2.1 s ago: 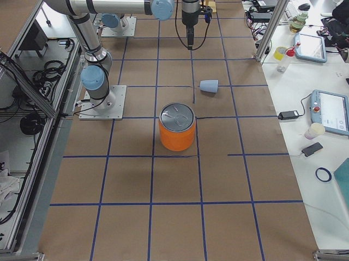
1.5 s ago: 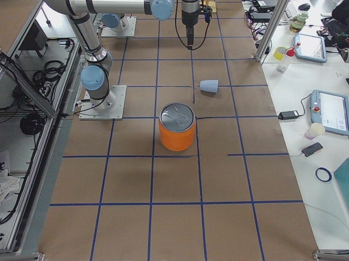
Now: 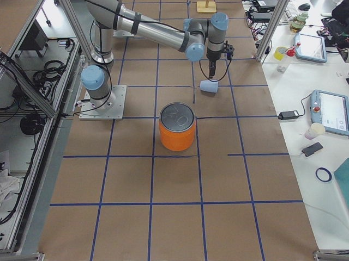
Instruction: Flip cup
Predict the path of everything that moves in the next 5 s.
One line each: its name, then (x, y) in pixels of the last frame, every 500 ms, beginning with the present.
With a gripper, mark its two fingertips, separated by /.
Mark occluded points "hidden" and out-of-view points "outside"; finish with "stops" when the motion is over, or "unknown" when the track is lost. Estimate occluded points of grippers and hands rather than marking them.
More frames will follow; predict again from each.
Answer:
light blue cup: (209, 86) (209, 86) (209, 86) (208, 79) (205, 66) (204, 57) (202, 52) (201, 47) (200, 46) stops
robot's right gripper: (211, 67)/(211, 78) (212, 81)/(211, 92) (211, 85)/(210, 94) (211, 79)/(211, 88) (206, 65)/(211, 72) (201, 53)/(211, 56) (199, 52)/(210, 51) (195, 49)/(204, 45) (193, 48)/(204, 44) (197, 42)/(209, 37) (199, 38)/(213, 36)

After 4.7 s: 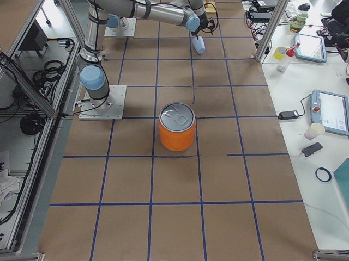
robot's left gripper: outside outside outside outside (196, 3)/(198, 4) (198, 12)/(201, 10) (196, 22)/(198, 18) (196, 29)/(197, 24) (195, 35)/(197, 31) (196, 38)/(197, 33) (196, 40)/(197, 35)
robot's right gripper: (199, 39)/(211, 35) (202, 40)/(215, 40) (198, 40)/(209, 45) (189, 36)/(197, 45) (189, 32)/(189, 43) (196, 29)/(195, 40) (197, 28)/(197, 39) (198, 31)/(199, 42) stops

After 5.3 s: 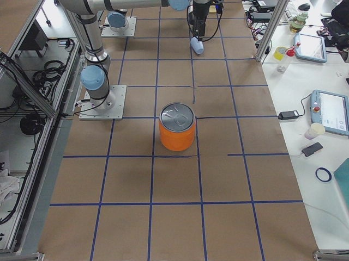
light blue cup: (197, 46) (199, 44) (201, 43) (203, 37) (205, 30) (207, 23) (207, 18) (208, 16) (207, 19) stops
robot's left gripper: (196, 41)/(197, 36) (197, 42)/(198, 39) (201, 39)/(201, 39) (210, 29)/(210, 29) (211, 27)/(211, 27) (206, 19)/(206, 20) (206, 14)/(206, 14) (205, 17)/(205, 17) (205, 19)/(204, 19) (206, 15)/(203, 20) (203, 7)/(202, 13)

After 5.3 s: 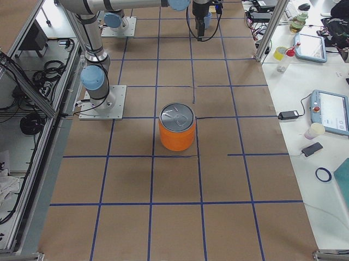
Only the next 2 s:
robot's left gripper: (197, 1)/(198, 7) outside outside outside outside

